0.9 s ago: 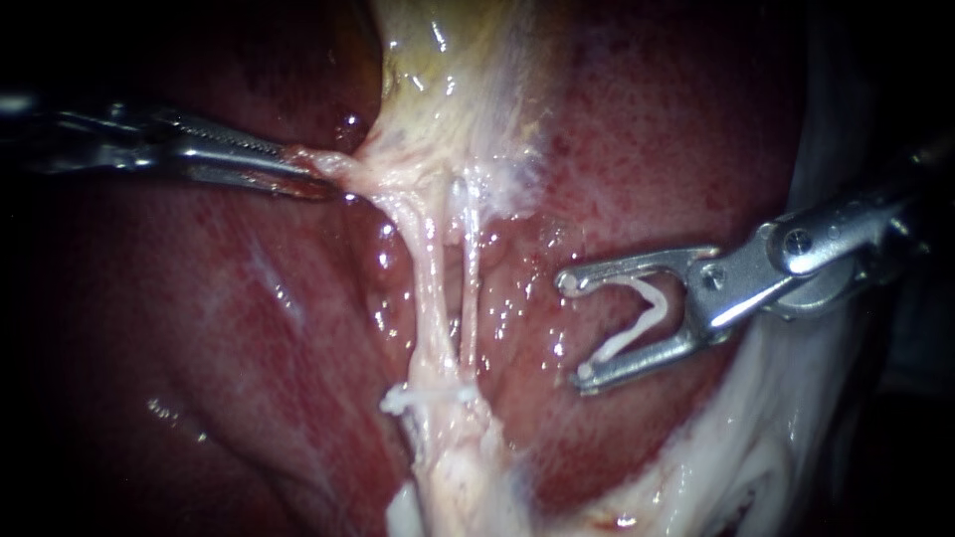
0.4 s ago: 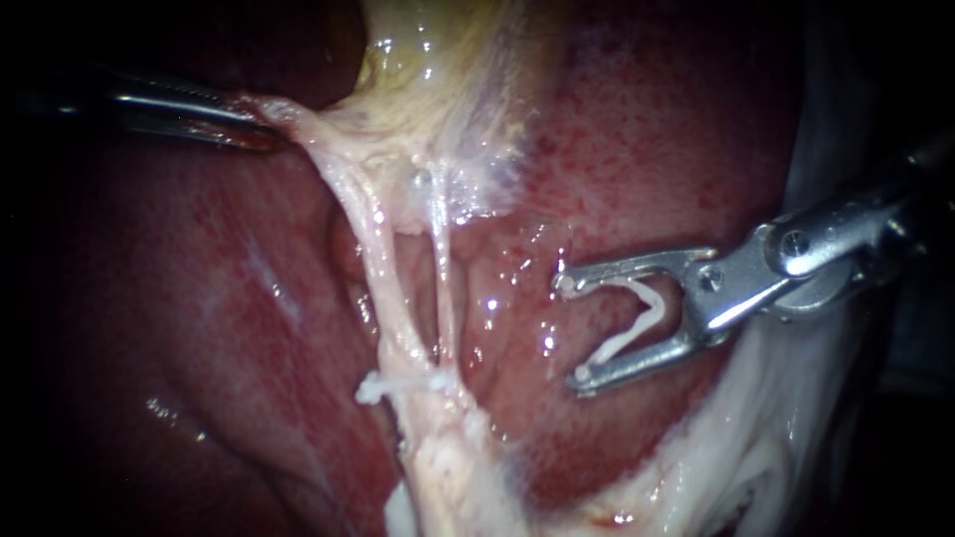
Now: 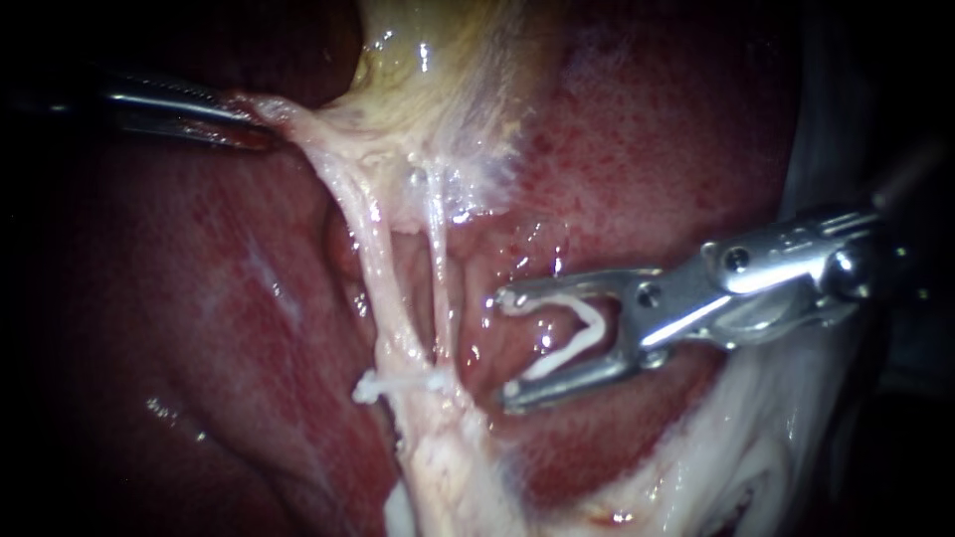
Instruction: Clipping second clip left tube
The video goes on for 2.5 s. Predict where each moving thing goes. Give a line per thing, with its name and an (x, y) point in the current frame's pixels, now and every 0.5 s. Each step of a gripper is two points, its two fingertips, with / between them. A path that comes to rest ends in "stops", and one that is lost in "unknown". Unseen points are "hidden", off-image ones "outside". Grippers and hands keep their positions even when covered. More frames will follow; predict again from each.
white surgical clip: (558, 342) (461, 368) (455, 361) (409, 365) (386, 391) (386, 392)
thick pale tissue tube: (379, 270) (384, 273) (384, 274) (384, 274) (380, 286) (382, 289)
right gripper: (500, 300)/(506, 401) (422, 333)/(413, 425) (419, 327)/(407, 409) (369, 339)/(357, 410) (336, 368)/(333, 443) (331, 395)/(330, 413)

